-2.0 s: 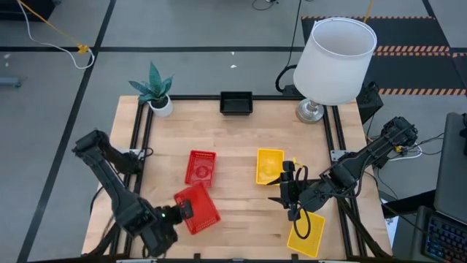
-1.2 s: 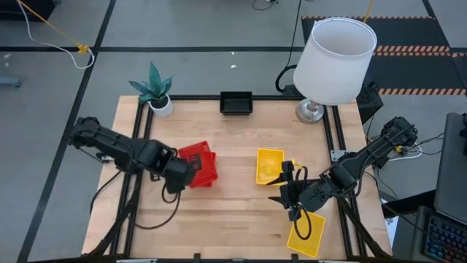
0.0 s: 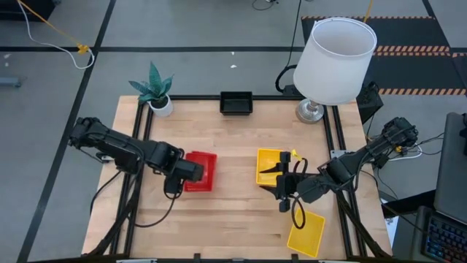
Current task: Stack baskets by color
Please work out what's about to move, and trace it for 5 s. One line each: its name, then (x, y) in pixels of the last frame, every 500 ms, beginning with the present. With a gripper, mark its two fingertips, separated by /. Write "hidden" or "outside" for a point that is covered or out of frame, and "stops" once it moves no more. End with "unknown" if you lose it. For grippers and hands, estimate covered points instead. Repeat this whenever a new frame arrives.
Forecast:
robot's left gripper: (186, 173)/(185, 173) (188, 180)/(187, 180) (191, 183)/(190, 183) (191, 181)/(191, 181) (195, 176)/(190, 177) (188, 179)/(187, 180) (191, 179)/(190, 179) (197, 166)/(190, 173) (193, 193)/(192, 195) (195, 200)/(195, 200) (197, 192)/(197, 192)

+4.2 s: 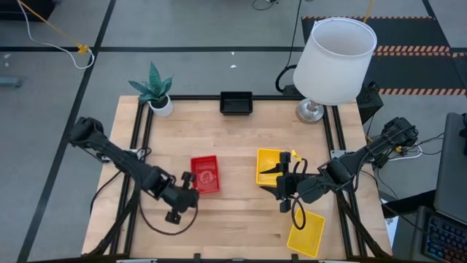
robot's left gripper: (194, 202)/(194, 202) (196, 197)/(196, 198) (196, 189)/(196, 189) (194, 187)/(194, 188) (191, 169)/(191, 169) (194, 163)/(194, 163) (198, 165)/(198, 166) (202, 168)/(202, 169) stops
robot's right gripper: (260, 185)/(260, 173) (260, 185)/(260, 173) (260, 185)/(260, 173) (260, 187)/(260, 175) (288, 217)/(283, 206) (310, 230)/(303, 219) (324, 240)/(317, 231) (325, 242)/(318, 234) (322, 241)/(315, 234) (319, 238)/(315, 235) (316, 236)/(316, 235)

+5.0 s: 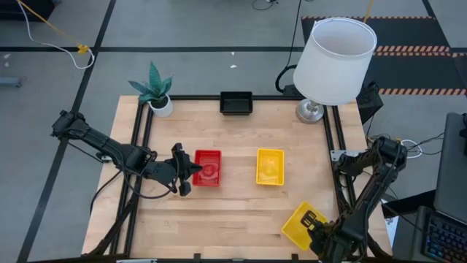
yellow plastic basket: (304, 226) (294, 209) (283, 192) (278, 178) (274, 166) (273, 161) (273, 163) (272, 165) stops
robot's right gripper: (316, 236)/(316, 235) (312, 228)/(312, 228) (297, 201)/(297, 201) (292, 179)/(292, 179) (285, 165)/(285, 165) (284, 164)/(284, 164) (286, 165)/(286, 165) (285, 168)/(285, 168) (284, 168)/(282, 167) (278, 166)/(277, 161) (286, 162)/(287, 161)

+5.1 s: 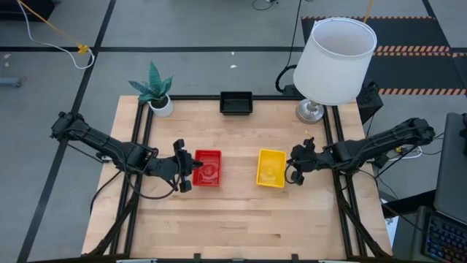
robot's left gripper: (203, 164)/(203, 165) (203, 164)/(203, 165) (204, 164)/(204, 165) (202, 162)/(202, 163) (198, 158)/(198, 159) (192, 151)/(193, 153) (193, 150)/(193, 151) (193, 150)/(193, 151) (193, 150)/(193, 151) (193, 150)/(194, 151) (189, 153)/(189, 154)
robot's right gripper: (286, 162)/(287, 161) (283, 164)/(283, 164) (281, 159)/(281, 159) (281, 158)/(281, 158) (275, 151)/(275, 151) (273, 153)/(273, 153) (278, 156)/(278, 156) (285, 156)/(285, 156) (290, 154)/(290, 154) stops

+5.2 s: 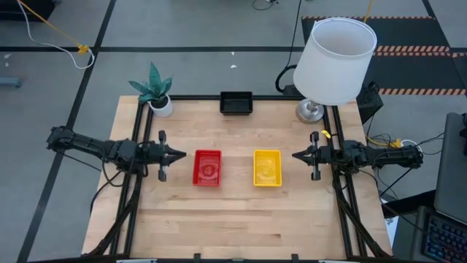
robot's left gripper: (187, 155)/(187, 156) (182, 161)/(182, 162) (181, 163)/(181, 164) (182, 159)/(182, 160) (183, 153)/(183, 155) stops

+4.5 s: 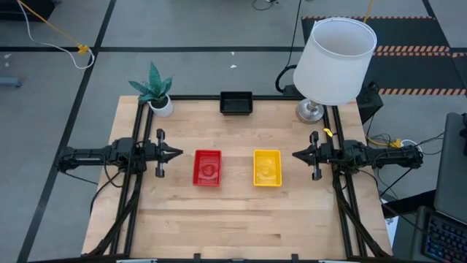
robot's right gripper: (293, 154)/(293, 154) (292, 156)/(292, 156) (292, 156)/(292, 156) (292, 164)/(292, 164) stops

